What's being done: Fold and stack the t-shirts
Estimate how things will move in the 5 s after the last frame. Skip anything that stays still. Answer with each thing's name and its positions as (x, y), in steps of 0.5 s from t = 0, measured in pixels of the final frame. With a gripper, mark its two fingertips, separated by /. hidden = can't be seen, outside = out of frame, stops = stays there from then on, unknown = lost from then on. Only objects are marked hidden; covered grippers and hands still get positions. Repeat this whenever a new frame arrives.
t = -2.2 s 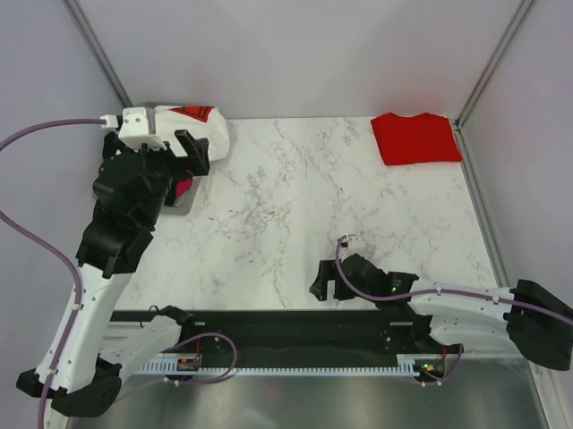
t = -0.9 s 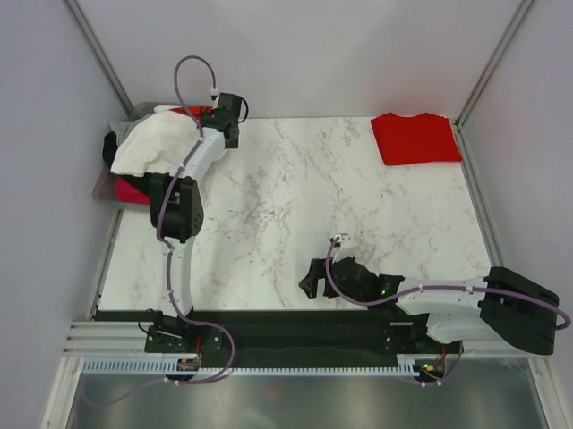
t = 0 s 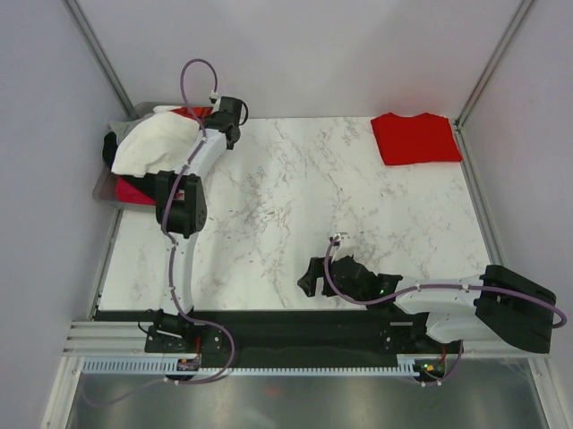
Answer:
white t-shirt with red print: (170, 141) (176, 135) (218, 123) (286, 167) (266, 284) (267, 279) (288, 270) (314, 255) (316, 249) (313, 248) (319, 248)
robot's left gripper: (205, 147)/(207, 147) (198, 125)/(198, 125) (250, 69)/(251, 69) (244, 98)/(257, 100) (265, 234)/(293, 240) (218, 248)/(247, 247) (234, 265)/(250, 261) (264, 274)/(264, 274) (238, 269)/(250, 263) (240, 289)/(254, 283) (214, 255)/(231, 248)
robot's right gripper: (299, 282)/(324, 278) (299, 281)/(323, 277) (315, 275)/(339, 271) (383, 223)/(407, 228) (347, 264)/(377, 267) (281, 313)/(307, 306) (332, 279)/(332, 279) (376, 227)/(376, 227) (379, 206)/(405, 213) (346, 241)/(373, 244) (257, 284)/(283, 278)

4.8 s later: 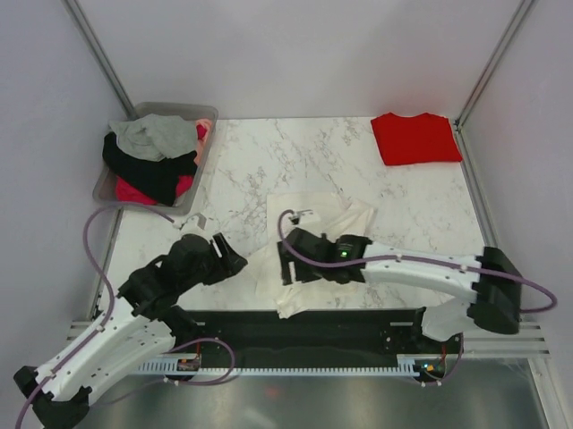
white t-shirt with red print: (313, 248) (326, 248) (336, 248) (336, 248) (338, 241) (338, 241) (338, 241) (318, 239) (281, 236) (285, 231) (291, 229)
robot's left gripper: (228, 267)/(245, 260) (207, 257)/(225, 249) (230, 255)/(251, 249) (261, 243)/(276, 240) (280, 233)/(280, 233) (279, 233)/(279, 233) (280, 233)/(280, 233) (272, 230)/(272, 230) (229, 172)/(229, 172) (173, 158)/(173, 158) (106, 154)/(106, 154)
robot's right gripper: (284, 274)/(311, 268) (288, 285)/(314, 284) (344, 254)/(372, 261) (345, 262)/(372, 269) (325, 313)/(350, 313) (330, 315)/(348, 315) (339, 311)/(344, 311) (345, 300)/(345, 300) (364, 219)/(364, 219) (425, 165)/(425, 165) (539, 152)/(539, 152)

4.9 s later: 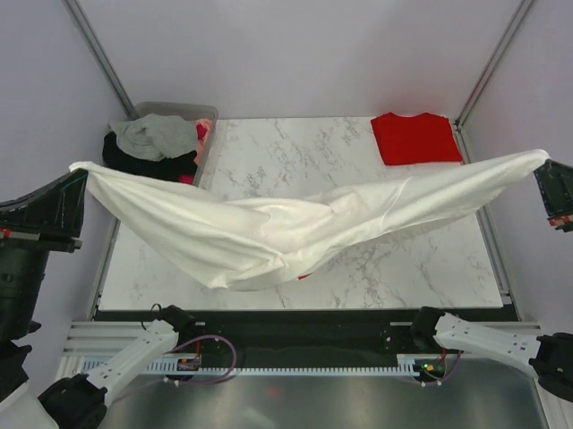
white t-shirt with red print: (291, 223) (294, 249) (321, 253) (327, 254) (327, 254) (338, 248) (345, 238) (358, 245) (359, 262) (349, 268) (340, 273)
robot's left gripper: (88, 163)/(88, 163) (258, 175)/(264, 175) (232, 225)/(250, 223) (237, 291)/(254, 286) (245, 298)/(258, 294) (258, 280)/(258, 280) (212, 190)/(212, 190) (213, 219)/(213, 219) (231, 235)/(239, 235) (248, 285)/(259, 284) (262, 281)/(273, 280)
robot's right gripper: (531, 153)/(531, 153) (446, 186)/(446, 186) (433, 211)/(433, 211) (423, 218)/(423, 218) (419, 220)/(419, 220) (419, 218)/(419, 218) (477, 158)/(477, 158) (518, 160)/(518, 160) (453, 181)/(453, 181) (403, 210)/(403, 210) (400, 214)/(400, 214)

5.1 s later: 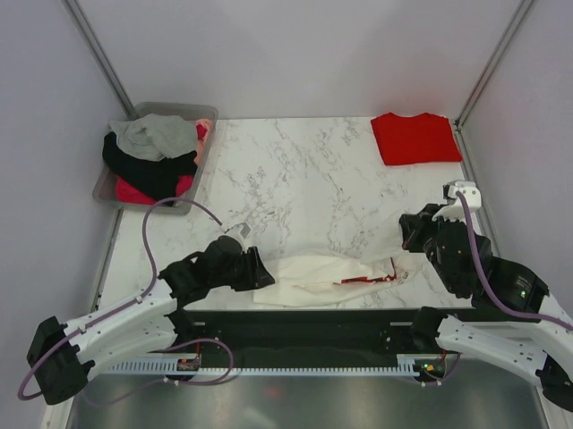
white t-shirt with red print: (340, 273) (340, 273) (340, 273) (340, 273) (349, 257) (336, 270) (327, 281) (295, 256) (295, 250) (295, 246) (307, 217)
robot's left gripper: (263, 281)/(273, 280) (264, 285)/(275, 284) (270, 286)/(276, 285) (279, 263)/(279, 263) (226, 204)/(226, 204) (126, 231)/(126, 231) (213, 148)/(213, 148) (209, 193)/(234, 184) (210, 210)/(235, 202) (230, 202)/(252, 191) (245, 169)/(264, 158)
robot's right gripper: (400, 215)/(400, 215) (402, 218)/(402, 218) (401, 220)/(401, 220) (403, 220)/(403, 220) (479, 188)/(479, 188) outside (465, 110)/(465, 110) (349, 152)/(372, 146) (348, 185)/(373, 189) (348, 175)/(368, 182) (347, 140)/(367, 148)

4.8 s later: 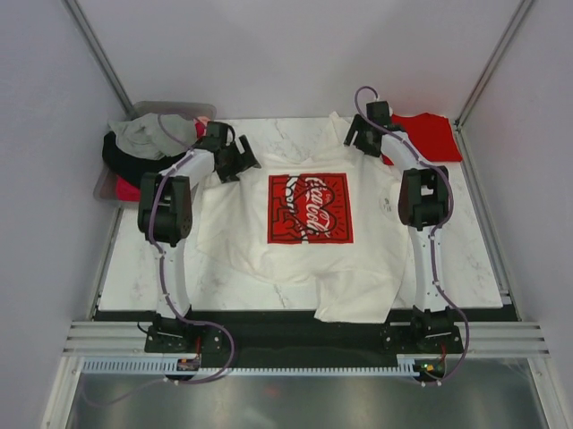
robot's left gripper: (240, 179)/(260, 168) (233, 175)/(254, 164) (222, 218)/(243, 213) (226, 226)/(241, 223) (228, 229)/(228, 229) (215, 262)/(215, 262) (214, 275)/(214, 275) (209, 271)/(209, 271) (212, 258)/(212, 258) (217, 255)/(217, 255) (218, 258)/(218, 258)
robot's right gripper: (348, 145)/(367, 153) (345, 148)/(368, 157) (342, 193)/(368, 199) (360, 246)/(386, 251) (361, 255)/(388, 260) (372, 274)/(400, 284) (360, 286)/(388, 296) (354, 285)/(383, 294) (365, 230)/(393, 241) (365, 275)/(391, 287) (365, 284)/(369, 286)

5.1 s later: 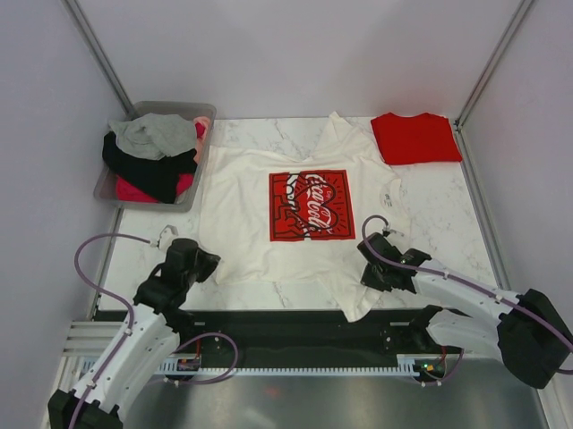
white t-shirt with red print: (305, 215) (306, 215) (307, 217) (307, 217) (308, 216) (307, 205) (307, 193) (309, 190) stops
robot's left gripper: (217, 257)/(217, 257) (206, 250)/(206, 250) (219, 277)/(234, 266) (231, 269)/(231, 269) (222, 258)/(222, 258) (205, 243)/(205, 243) (199, 212)/(199, 212) (203, 210)/(222, 196) (201, 245)/(220, 227) (208, 242)/(225, 226) (217, 232)/(217, 232)
robot's right gripper: (366, 282)/(366, 282) (379, 274)/(379, 274) (378, 281)/(378, 281) (377, 282)/(377, 282) (379, 280)/(379, 280) (376, 247)/(376, 247) (380, 210)/(380, 210) (364, 183)/(388, 189) (390, 222)/(413, 235) (395, 229)/(413, 243) (402, 227)/(404, 229)

